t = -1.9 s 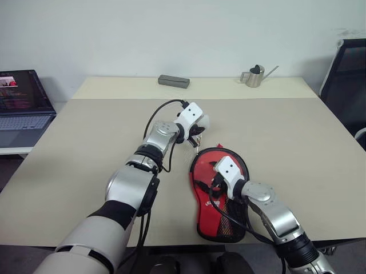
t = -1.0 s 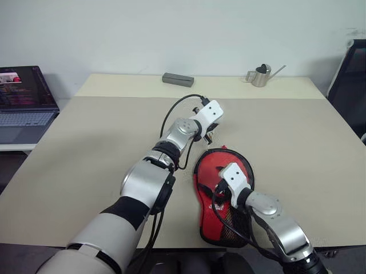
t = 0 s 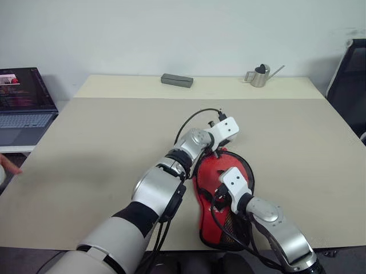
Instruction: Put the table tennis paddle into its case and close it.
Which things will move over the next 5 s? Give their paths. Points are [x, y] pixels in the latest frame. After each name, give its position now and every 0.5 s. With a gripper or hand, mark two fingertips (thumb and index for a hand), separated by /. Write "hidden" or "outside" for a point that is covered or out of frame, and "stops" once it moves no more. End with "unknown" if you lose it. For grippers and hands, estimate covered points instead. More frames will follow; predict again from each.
white plush zipper charm: [228, 135] [225, 142] [221, 141] [218, 140] [228, 140] [228, 139] [228, 139] stops
left gripper: [231, 140]/[224, 130] [227, 150]/[218, 137] [213, 135]/[202, 121] [189, 130]/[178, 115] [183, 167]/[175, 148] [201, 174]/[193, 153] [219, 180]/[211, 158] [231, 191]/[223, 168] stops
right gripper: [198, 189]/[217, 171] [198, 190]/[216, 172] [195, 189]/[211, 170] [192, 188]/[207, 169] [212, 187]/[225, 170] [230, 180]/[241, 162] [248, 173]/[258, 153] [256, 167]/[266, 146] [232, 140]/[245, 124] [219, 134]/[232, 127] [216, 143]/[225, 130]
human hand: [14, 173]/[22, 172] [6, 187]/[13, 185] outside outside outside outside outside outside outside outside outside

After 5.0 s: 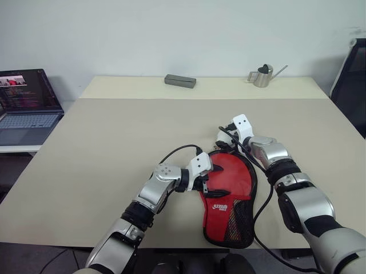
white plush zipper charm: [225, 138] [228, 136] [238, 136] [245, 138] [248, 139] [262, 143] [279, 166] [285, 192] [284, 216] [279, 243] [272, 255]
red and black paddle case: [228, 197] [228, 197] [228, 197] [228, 197] [228, 197] [229, 196] [232, 197] [234, 198] [237, 201] stops
left gripper: [230, 192]/[224, 169] [230, 192]/[224, 169] [229, 186]/[225, 174] [227, 183]/[226, 179] [229, 189]/[226, 177] [232, 195]/[225, 172] [234, 196]/[228, 173] [235, 198]/[230, 174] [238, 201]/[233, 176] stops
right gripper: [216, 143]/[225, 130] [221, 139]/[226, 127] [232, 139]/[236, 127] [239, 141]/[243, 129] [242, 142]/[247, 131] [256, 146]/[261, 134] [271, 168]/[280, 157] [278, 195]/[289, 186] [278, 221]/[289, 211] [275, 251]/[284, 237] [267, 266]/[276, 247]

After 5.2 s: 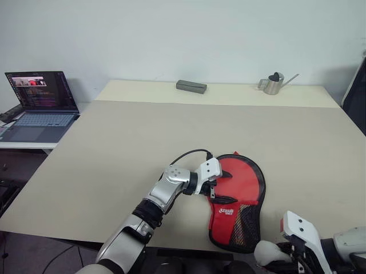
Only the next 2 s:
white plush zipper charm: [269, 254] [272, 245] [260, 255] [248, 255] [246, 252]
left gripper: [238, 200]/[233, 176] [238, 200]/[233, 176] [238, 200]/[232, 176] [234, 200]/[227, 176] [205, 182]/[194, 162]
right gripper: [263, 267]/[273, 245] [266, 264]/[277, 234] [262, 236]/[270, 209] [257, 202]/[265, 181] [239, 160]/[250, 144]

